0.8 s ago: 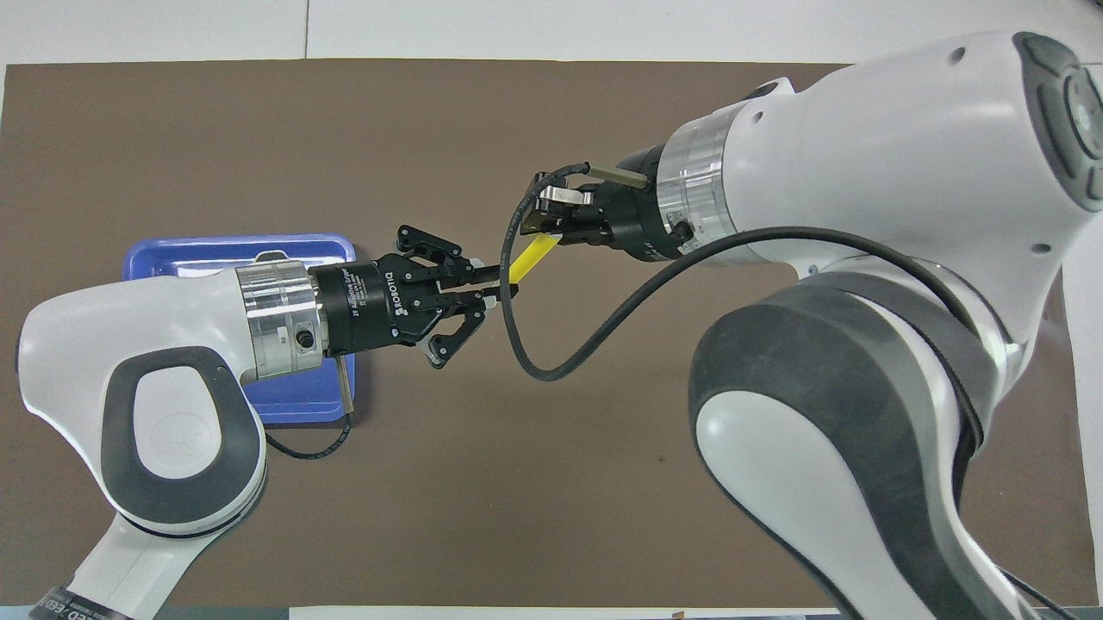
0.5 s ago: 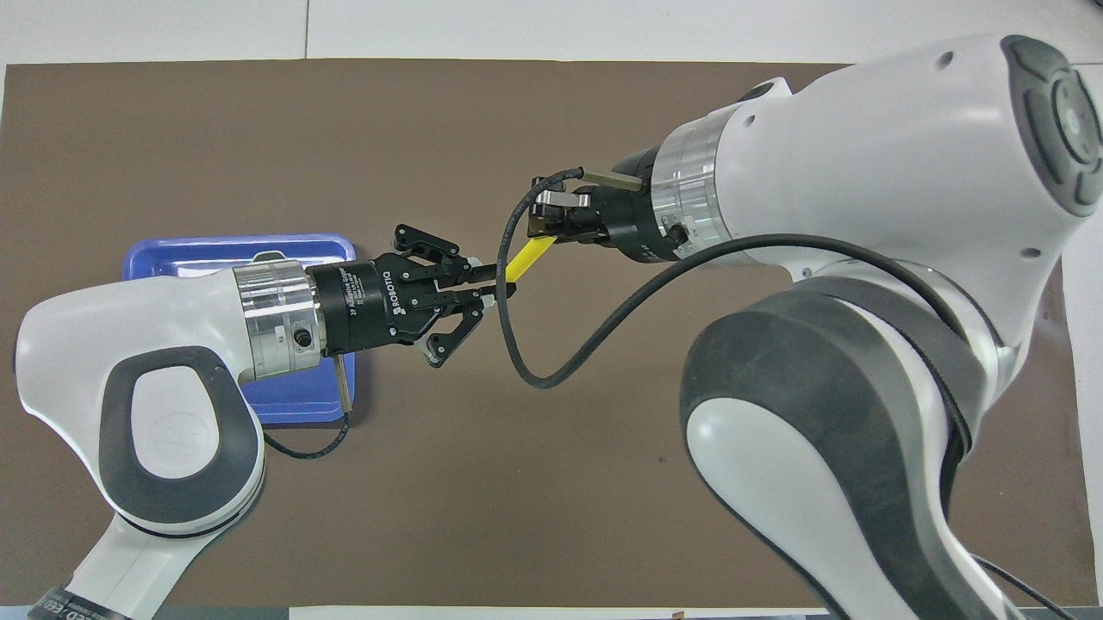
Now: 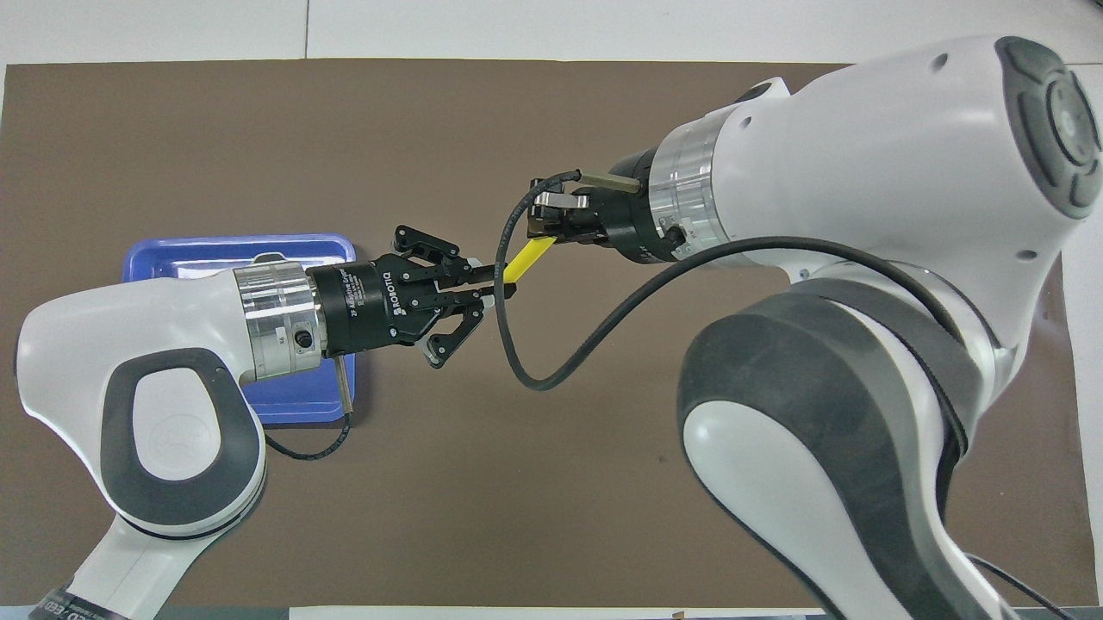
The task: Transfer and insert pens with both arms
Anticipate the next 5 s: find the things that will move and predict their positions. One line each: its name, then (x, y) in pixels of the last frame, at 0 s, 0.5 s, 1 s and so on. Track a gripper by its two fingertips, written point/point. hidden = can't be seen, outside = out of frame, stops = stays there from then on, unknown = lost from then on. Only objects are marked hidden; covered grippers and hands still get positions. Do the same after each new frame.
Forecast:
yellow pen: (524, 260) (648, 230) (786, 259) (858, 294) (860, 313) (848, 320) stops
robot's left gripper: (500, 262)/(510, 287) (476, 236)/(507, 315) (424, 221)/(458, 294) (339, 245)/(360, 319) (276, 245)/(295, 319) (263, 239)/(284, 313) (253, 218)/(279, 293) (245, 217)/(257, 295) (228, 240)/(187, 301) (170, 266)/(90, 298) (168, 294)/(81, 317)
robot's right gripper: (559, 227)/(543, 224) (683, 196)/(668, 193) (813, 230)/(798, 229) (889, 268)/(874, 268) (902, 285)/(889, 285) (884, 293)/(872, 293) (877, 300)/(855, 296) (919, 298)/(850, 287) (1003, 279)/(918, 272) (1053, 266)/(958, 259) (1069, 273)/(974, 268)

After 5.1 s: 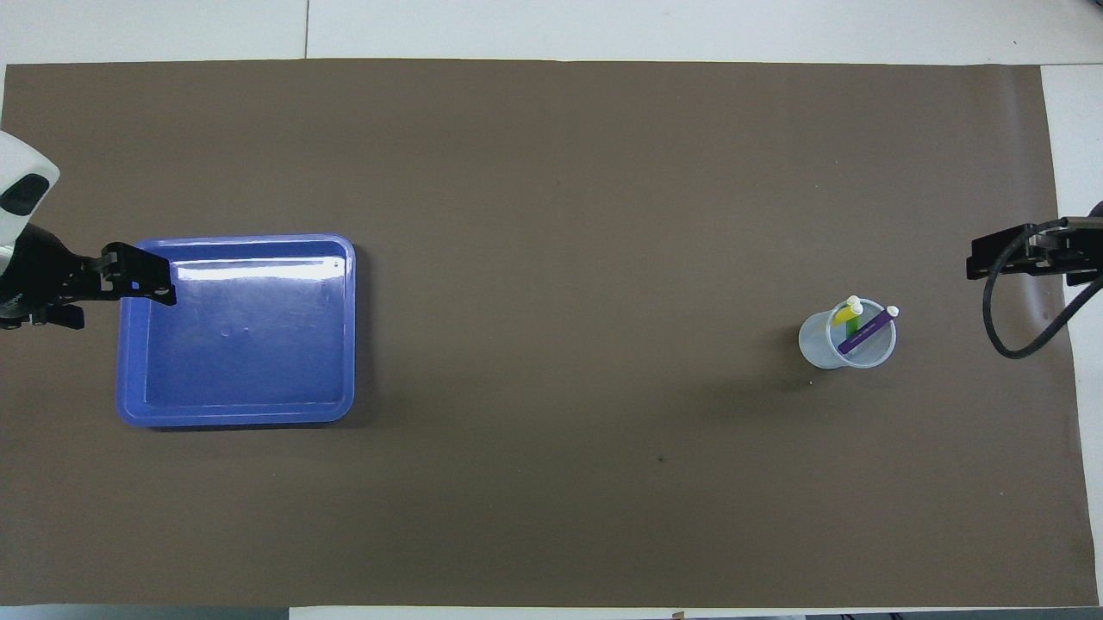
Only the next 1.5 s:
robot's left gripper: (167, 294)/(81, 316) (156, 297)/(67, 319) (141, 314)/(36, 331) (152, 312)/(51, 317)

